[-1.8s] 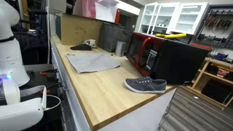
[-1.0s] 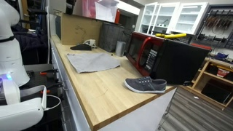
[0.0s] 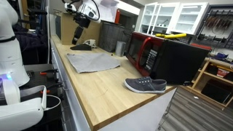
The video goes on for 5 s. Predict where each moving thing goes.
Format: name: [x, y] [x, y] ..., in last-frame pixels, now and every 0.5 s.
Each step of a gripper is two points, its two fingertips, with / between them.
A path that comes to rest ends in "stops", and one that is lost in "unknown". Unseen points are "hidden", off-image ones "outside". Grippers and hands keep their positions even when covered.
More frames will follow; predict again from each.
gripper: [74, 44]/[74, 42] [73, 51]/[71, 50] [71, 53]/[69, 53] [71, 53]/[69, 53] [70, 53]/[66, 52] [71, 54]/[66, 53] [70, 56]/[66, 56] [69, 56]/[68, 56] [68, 52]/[68, 52] [74, 45]/[73, 45] [86, 40]/[85, 40]

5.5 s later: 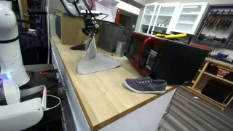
grey cloth: [95, 59] [98, 58] [100, 57] [102, 57] [103, 56] [104, 55] [105, 58] [106, 60] stops
gripper: [93, 38]/[93, 38] [97, 36]/[97, 36] [101, 35]/[100, 35] [103, 37]/[102, 36] [105, 37]/[105, 37] [107, 36]/[107, 36] [107, 36]/[105, 37] [108, 36]/[99, 37] [112, 38]/[101, 39] [107, 46]/[96, 44] [106, 47]/[96, 43]

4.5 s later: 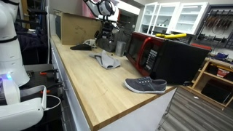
grey cloth: [106, 60] [106, 60] [106, 60] [106, 60] [106, 60] [106, 60] [107, 61] [108, 62] [105, 64] [102, 65] [102, 65]
gripper: [108, 46]/[97, 43] [106, 46]/[96, 43] [115, 51]/[106, 50] [117, 55]/[109, 52] [117, 59]/[111, 55] [117, 61]/[112, 58] [116, 65]/[111, 61] [115, 66]/[112, 64] [109, 68]/[108, 67] [105, 68]/[103, 67] [114, 58]/[108, 57]

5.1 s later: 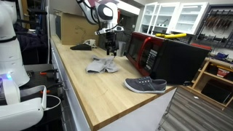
grey cloth: [102, 65] [102, 65] [102, 65] [102, 65] [102, 65] [102, 65] [102, 65] [100, 64] [99, 63] [97, 62] [94, 61]
gripper: [115, 56]/[108, 55] [109, 56]/[104, 53] [108, 57]/[103, 54] [104, 57]/[101, 53] [99, 57]/[96, 54] [96, 58]/[94, 56] [95, 57]/[95, 57] [88, 52]/[88, 52] [89, 50]/[89, 50] [82, 48]/[82, 48] [84, 45]/[82, 43]

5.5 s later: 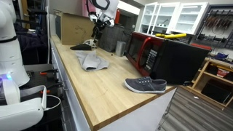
gripper: [95, 43]/[93, 37] [99, 50]/[97, 45] [99, 59]/[97, 54] [102, 61]/[100, 57] [100, 64]/[98, 61] [99, 63]/[99, 62] [101, 61]/[99, 60] [100, 60]/[100, 60] [102, 57]/[101, 56] [105, 55]/[104, 54] [108, 55]/[106, 53]

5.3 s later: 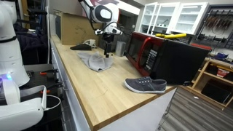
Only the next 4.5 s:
gripper: [107, 58]/[105, 55] [102, 61]/[101, 58] [101, 62]/[100, 60] [100, 61]/[99, 60] [101, 57]/[101, 57] [105, 53]/[105, 53] [108, 53]/[108, 53] [111, 52]/[110, 51] [105, 47]/[101, 43] [98, 51]/[94, 47]

